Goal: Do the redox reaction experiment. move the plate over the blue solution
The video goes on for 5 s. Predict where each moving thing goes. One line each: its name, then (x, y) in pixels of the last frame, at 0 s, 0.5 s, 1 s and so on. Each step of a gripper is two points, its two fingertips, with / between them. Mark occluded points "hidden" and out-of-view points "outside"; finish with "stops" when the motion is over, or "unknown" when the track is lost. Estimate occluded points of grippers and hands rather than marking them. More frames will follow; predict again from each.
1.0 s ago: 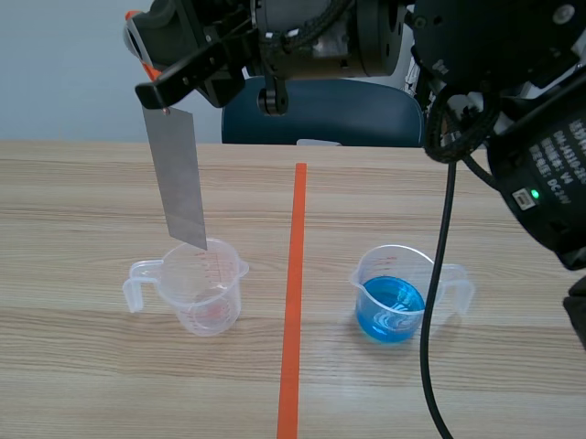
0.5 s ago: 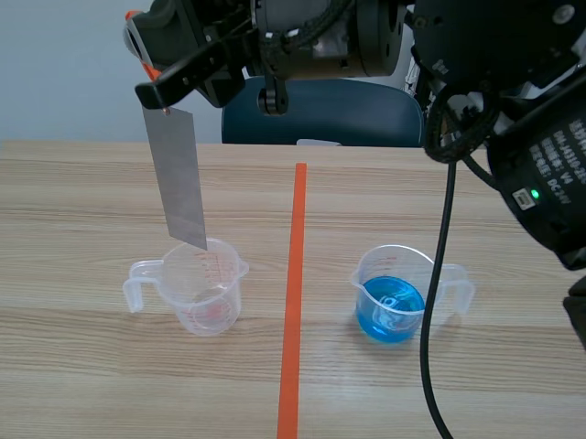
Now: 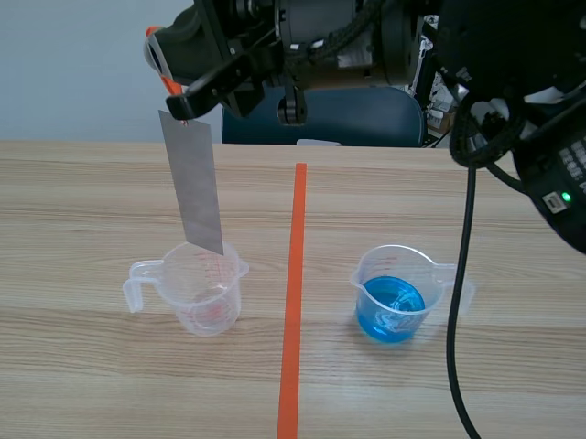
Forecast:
metal plate with orange tab: (193, 177) (241, 169) (293, 155) (362, 145) (421, 157) (451, 155) (466, 153) (464, 152) (453, 148) (449, 154) (448, 155)
robot's left gripper: outside outside outside (83, 218)/(83, 218) (161, 226)/(161, 226) (218, 220)/(218, 220) (254, 204)/(254, 204) (295, 193)/(295, 193) (324, 195)/(324, 195) (339, 194)/(339, 194) (335, 206)/(335, 206)
robot's right gripper: (163, 51)/(165, 50) (225, 43)/(227, 43) (290, 27)/(291, 27) outside (440, 12)/(440, 11) (475, 5)/(475, 4) (486, 14)/(486, 13) (485, 7)/(485, 6) (475, 5)/(475, 4) stops

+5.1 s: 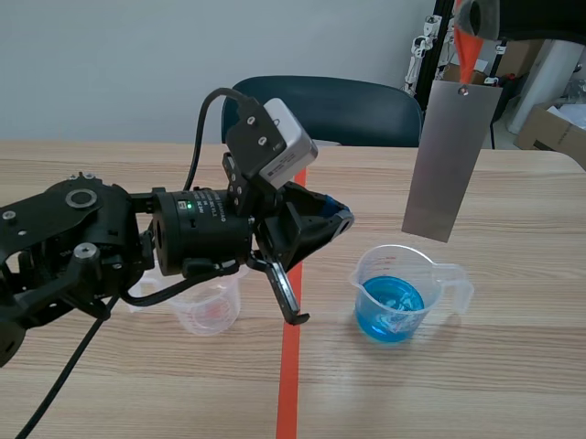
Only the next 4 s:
robot's left gripper: (339, 209)/(339, 209) (342, 207)/(342, 207) (342, 207)/(342, 207) (342, 207)/(342, 207) (342, 207)/(342, 207) (342, 207)/(342, 207) (342, 207)/(342, 207) (344, 208)/(344, 208) (347, 200)/(347, 200)

